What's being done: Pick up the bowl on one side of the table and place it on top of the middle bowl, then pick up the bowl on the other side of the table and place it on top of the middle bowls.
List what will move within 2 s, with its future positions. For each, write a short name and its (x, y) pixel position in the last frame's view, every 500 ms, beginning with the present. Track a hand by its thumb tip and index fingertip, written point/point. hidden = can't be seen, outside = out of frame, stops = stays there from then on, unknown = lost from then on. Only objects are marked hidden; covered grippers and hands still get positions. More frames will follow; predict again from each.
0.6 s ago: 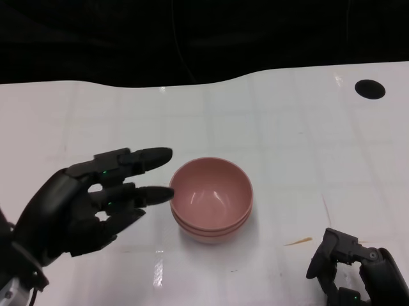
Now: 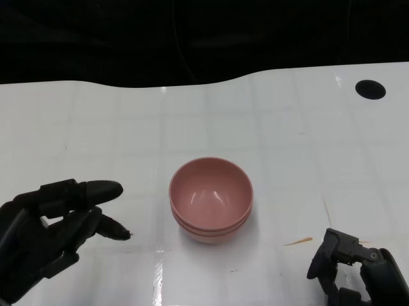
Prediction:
left robot hand: (129, 236)/(122, 189) (102, 279)/(94, 245) (101, 298)/(83, 268) (100, 297)/(81, 268) (99, 297)/(80, 268)

